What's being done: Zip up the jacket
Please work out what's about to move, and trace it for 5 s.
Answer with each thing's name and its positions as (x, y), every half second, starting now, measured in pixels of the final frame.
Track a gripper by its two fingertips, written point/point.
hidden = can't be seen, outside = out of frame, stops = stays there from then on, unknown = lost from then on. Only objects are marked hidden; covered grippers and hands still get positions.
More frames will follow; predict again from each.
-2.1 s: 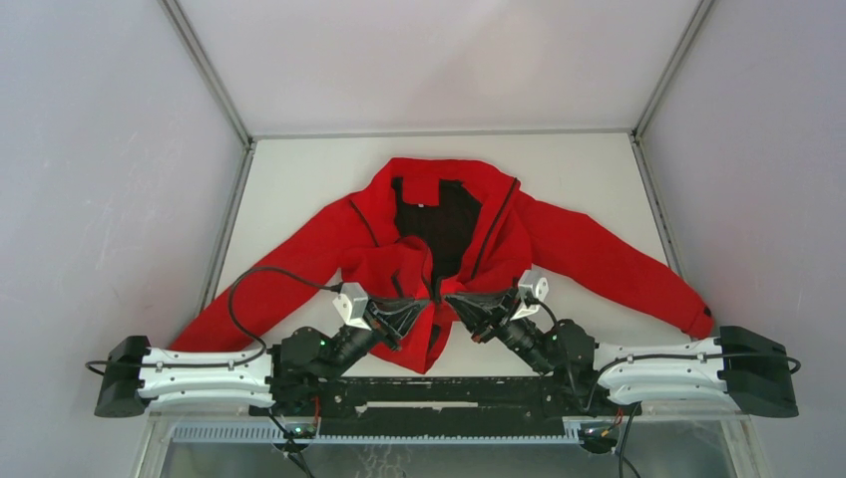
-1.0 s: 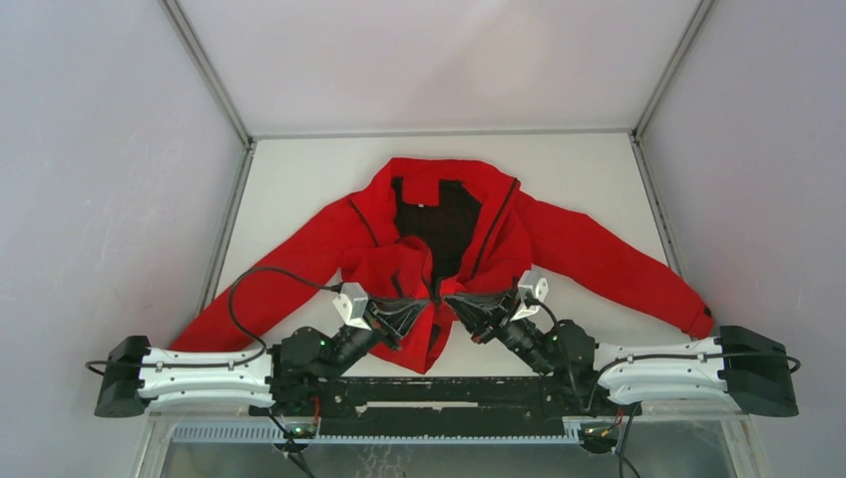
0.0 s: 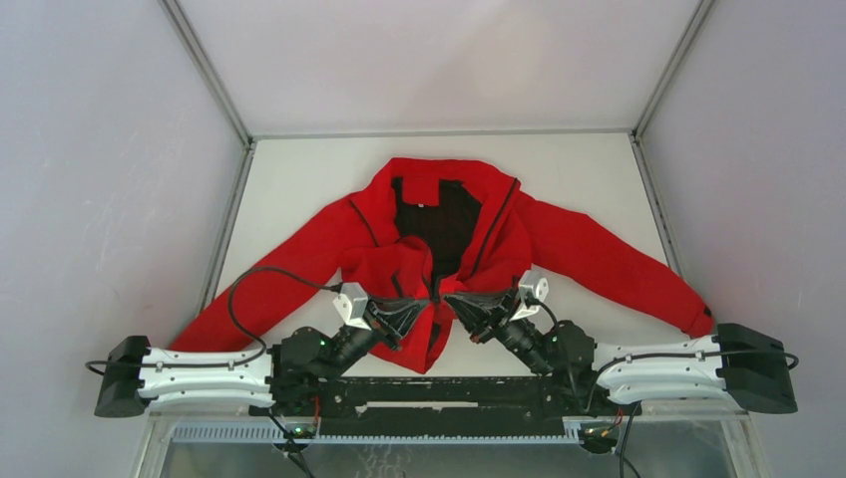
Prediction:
robot's left gripper: (427, 297)/(427, 297) (427, 296)/(427, 296) (423, 280)/(423, 280) (421, 277)/(421, 277) (424, 277)/(424, 277) (426, 279)/(426, 279) (428, 281)/(428, 281) (429, 281)/(429, 281) (429, 280)/(429, 280) (424, 276)/(424, 276) (423, 274)/(423, 274)
robot's right gripper: (445, 292)/(445, 292) (446, 292)/(446, 292) (448, 290)/(448, 290) (450, 281)/(450, 281) (448, 278)/(448, 278) (450, 275)/(450, 275) (449, 275)/(449, 275) stops

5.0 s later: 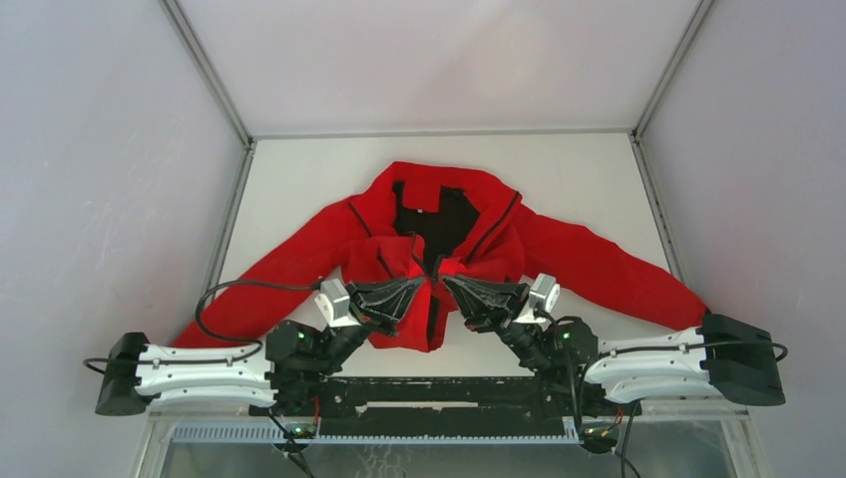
robot's left gripper: (423, 274)/(423, 274) (423, 274)/(423, 274) (425, 275)/(425, 275) (428, 276)/(428, 276) (435, 280)/(435, 280) (441, 291)/(441, 291) (447, 300)/(447, 300) (450, 314)/(450, 314) (447, 337)/(447, 337) (450, 363)/(450, 363) (449, 366)/(449, 366)
robot's right gripper: (444, 273)/(444, 273) (443, 272)/(443, 272) (444, 271)/(444, 271) (444, 269)/(444, 269) (446, 267)/(446, 267) (448, 274)/(448, 274) (451, 281)/(451, 281) (453, 292)/(453, 292) (456, 312)/(456, 312) (467, 322)/(469, 319) (477, 353)/(480, 337)

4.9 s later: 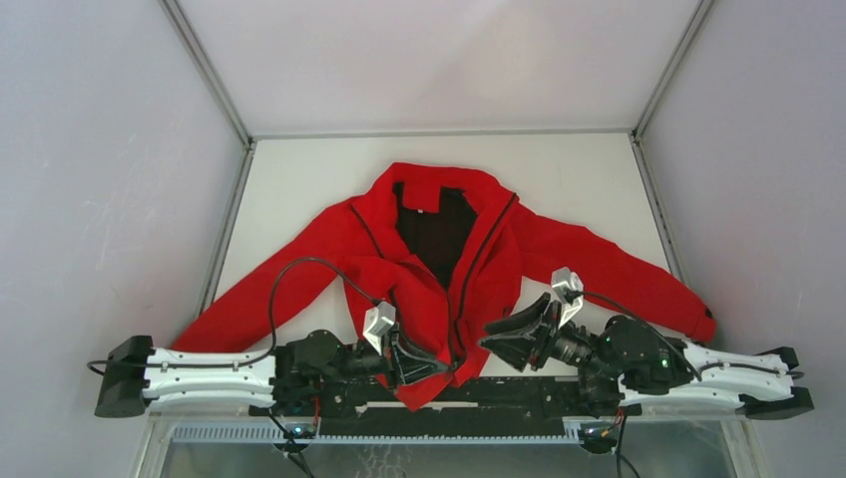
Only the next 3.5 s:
robot's right gripper: (478, 339)/(482, 327) (464, 386)/(461, 364) (450, 408)/(445, 388) (446, 382)/(442, 370) (442, 374)/(442, 374) (449, 363)/(449, 363) (460, 355)/(460, 355) (460, 386)/(460, 386)

